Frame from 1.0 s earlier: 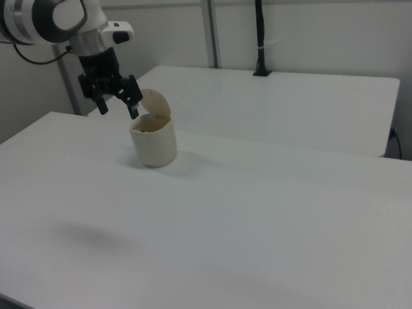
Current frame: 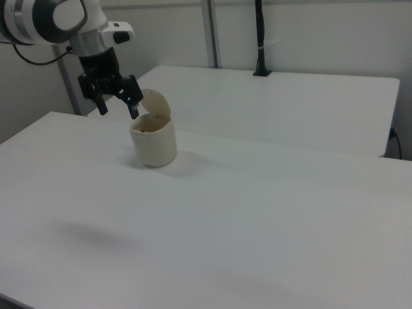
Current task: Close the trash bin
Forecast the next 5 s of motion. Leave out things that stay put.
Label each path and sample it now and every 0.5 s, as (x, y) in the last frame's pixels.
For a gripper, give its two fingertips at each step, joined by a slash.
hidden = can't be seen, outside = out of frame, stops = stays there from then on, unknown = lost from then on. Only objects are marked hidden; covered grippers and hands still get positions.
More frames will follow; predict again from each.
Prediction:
cream hinged bin lid: (154, 103) (154, 103) (154, 103) (154, 103) (155, 103) (155, 103) (153, 107) (149, 111) (147, 115) (146, 119) (145, 121)
gripper: (135, 117)/(107, 114) (138, 121)/(114, 120) (135, 93)/(135, 93) (148, 71)/(148, 71) (148, 75)/(148, 75) (150, 87)/(150, 87) (151, 89)/(151, 89) (149, 103)/(149, 103) (146, 114)/(146, 114) (136, 121)/(136, 121) (135, 122)/(134, 122)

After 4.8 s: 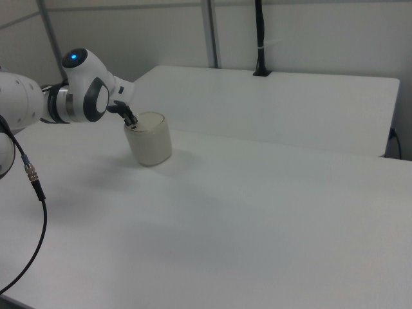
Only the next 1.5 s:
gripper: (135, 122)/(135, 122) (134, 123)/(134, 122) (136, 121)/(136, 121) (119, 107)/(119, 107)

